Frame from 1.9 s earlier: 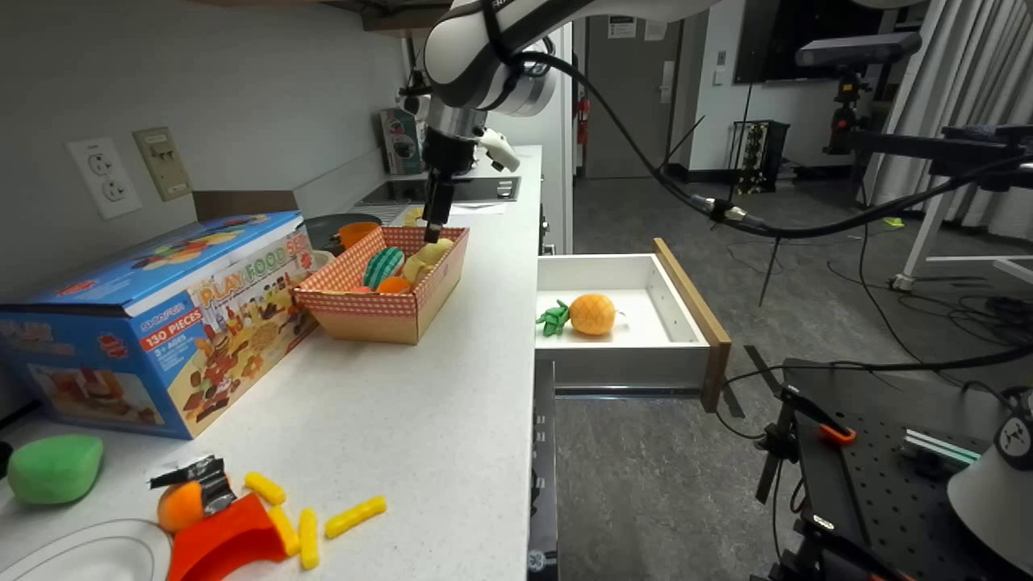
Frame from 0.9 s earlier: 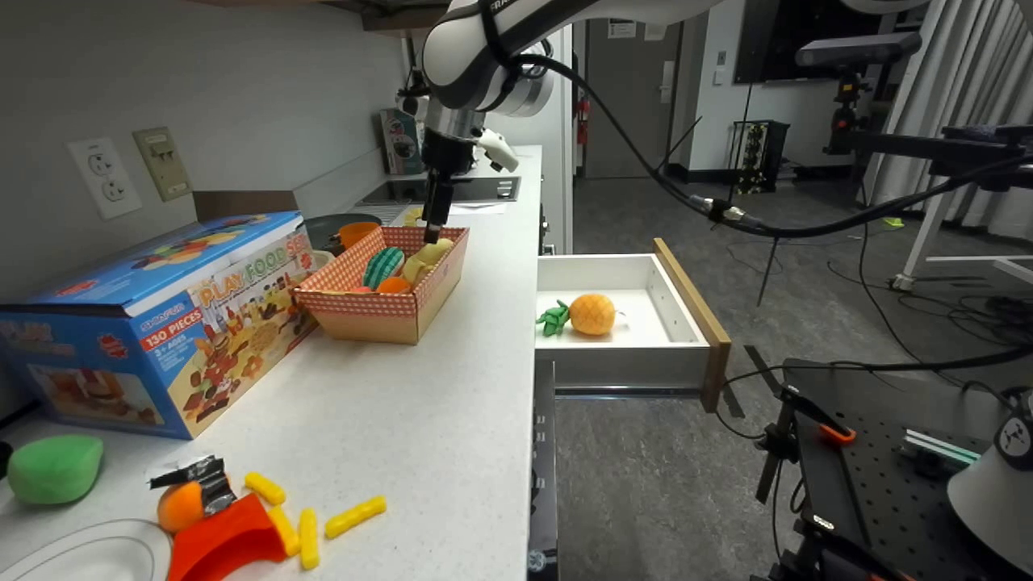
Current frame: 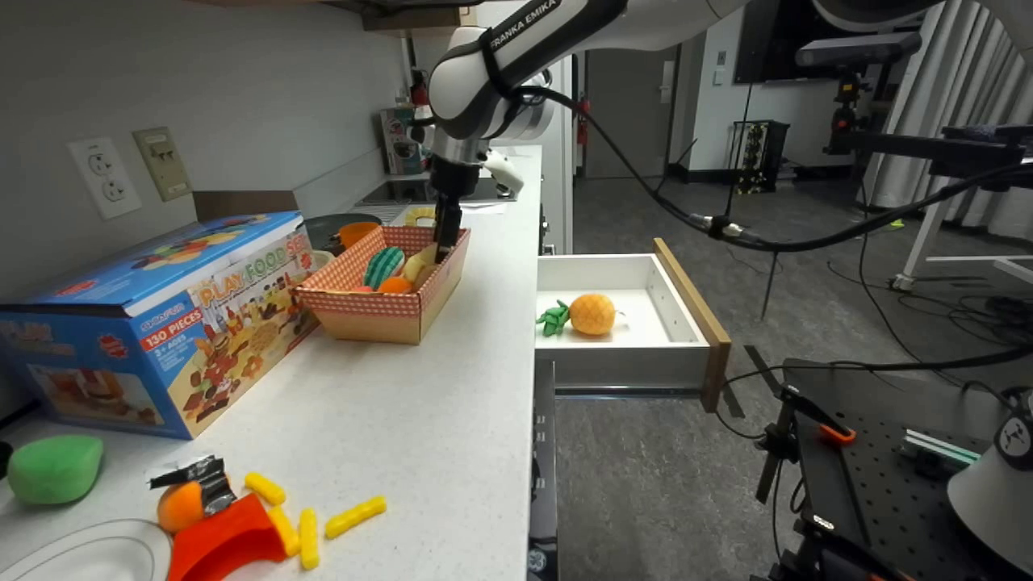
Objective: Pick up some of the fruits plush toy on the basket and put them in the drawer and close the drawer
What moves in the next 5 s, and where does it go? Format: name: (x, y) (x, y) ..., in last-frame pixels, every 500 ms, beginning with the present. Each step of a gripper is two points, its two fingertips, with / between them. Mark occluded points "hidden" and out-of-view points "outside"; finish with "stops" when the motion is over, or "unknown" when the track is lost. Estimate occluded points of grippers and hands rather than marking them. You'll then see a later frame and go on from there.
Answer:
gripper: (440, 240)/(443, 260) (440, 246)/(442, 257) (426, 237)/(426, 237) (428, 235)/(431, 244) (430, 235)/(434, 248) (430, 234)/(434, 249) (436, 244)/(442, 266) (434, 249)/(436, 259) (436, 251)/(436, 252) (427, 238)/(426, 240) (445, 238)/(445, 240)

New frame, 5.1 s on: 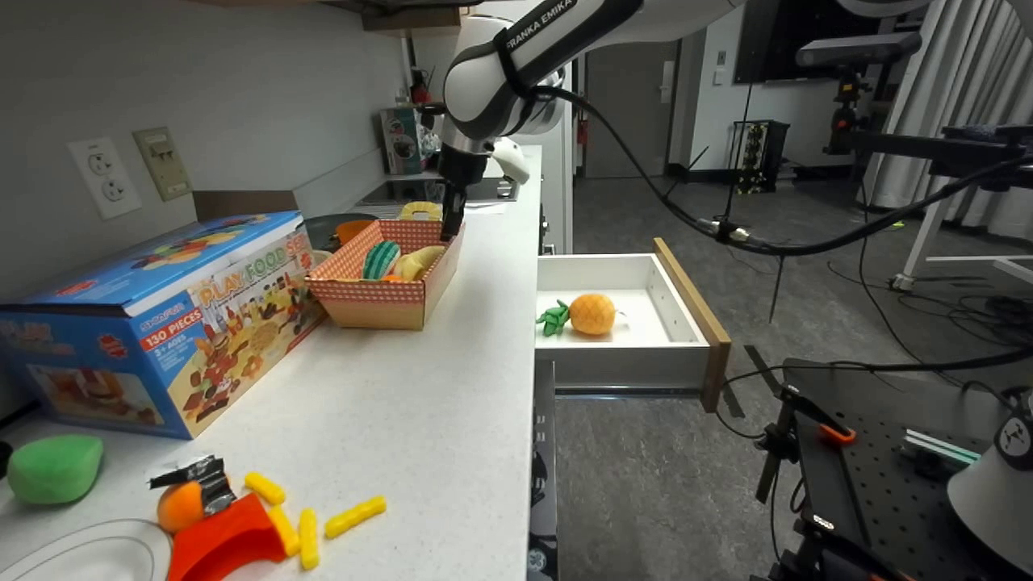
yellow banana plush: (418, 263) (433, 262) (452, 260) (472, 258) (486, 257) (488, 258) (491, 259) (496, 260) (496, 260) (496, 251) (495, 237)
red checkered basket: (386, 274) (402, 267) (422, 266) (442, 266) (458, 267) (461, 267) stops
watermelon slice plush: (383, 261) (396, 252) (417, 252) (438, 252) (454, 252) (458, 254) (463, 255) (471, 256) (473, 257) (467, 257) (463, 256)
small orange fruit plush: (392, 286) (401, 281) (421, 279) (442, 277) (457, 276) stops
gripper: (446, 239)/(446, 240) (462, 246)/(463, 247) (498, 260)/(498, 261) (506, 255)/(507, 257) (510, 231)/(512, 234) (509, 232)/(515, 241) (504, 224)/(517, 244) (509, 239)/(522, 257) (512, 246)/(517, 252) (500, 237)/(500, 237) (483, 226)/(483, 226)

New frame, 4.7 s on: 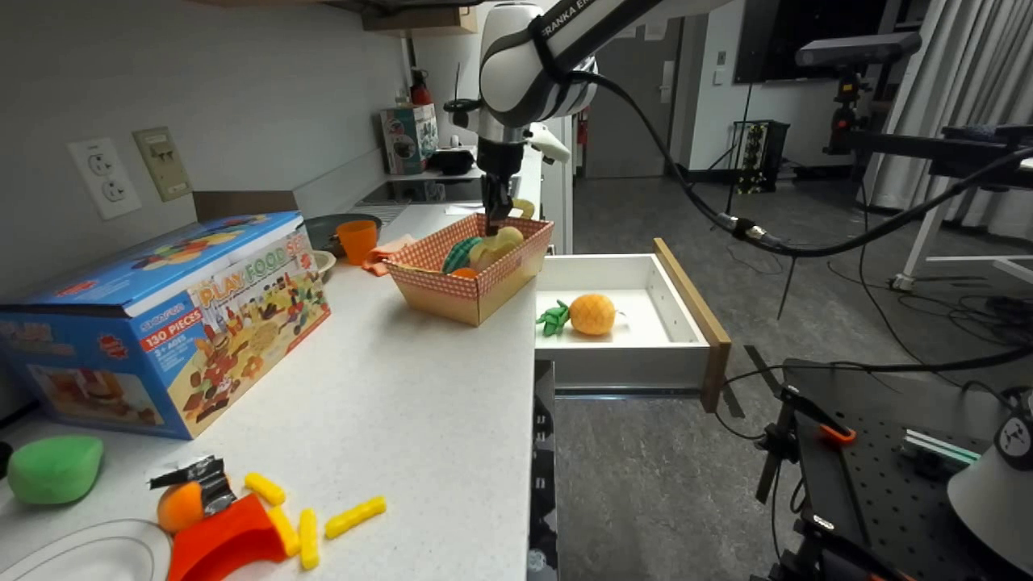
yellow banana plush: (496, 247) (495, 232) (494, 216) (566, 207) (624, 234) (638, 313) stops
gripper: (493, 232)/(493, 232) (483, 227)/(483, 228) (505, 197)/(505, 197) (584, 144)/(584, 144) (629, 201)/(630, 201) (614, 240)/(623, 254) (607, 234)/(622, 256) (613, 228)/(628, 253) (658, 236)/(669, 259) (688, 255)/(697, 277) (707, 272)/(715, 294)

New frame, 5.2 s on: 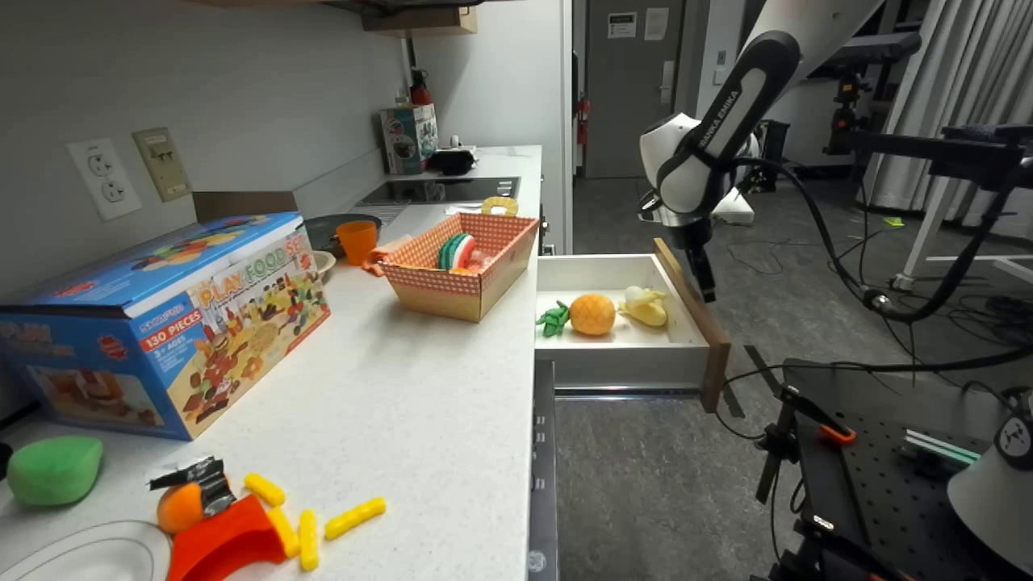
yellow banana plush: (642, 307) (620, 307) (575, 308) (559, 308) (544, 308) (531, 308) hidden hidden hidden hidden hidden
white drawer with wooden front: (626, 321) (600, 321) (546, 321) (527, 321) (509, 321) (493, 321) (487, 321) (482, 321) (474, 321) stops
pineapple plush: (581, 315) (557, 315) (512, 316) hidden hidden hidden hidden hidden hidden hidden hidden
gripper: (701, 276)/(710, 298) (670, 280)/(678, 303) (618, 276)/(621, 299) (575, 266)/(574, 289) (556, 258)/(552, 280) (571, 260)/(568, 282) (580, 272)/(577, 295) (567, 275)/(565, 297) (550, 275)/(547, 297) (556, 274)/(552, 297) (580, 257)/(578, 283)

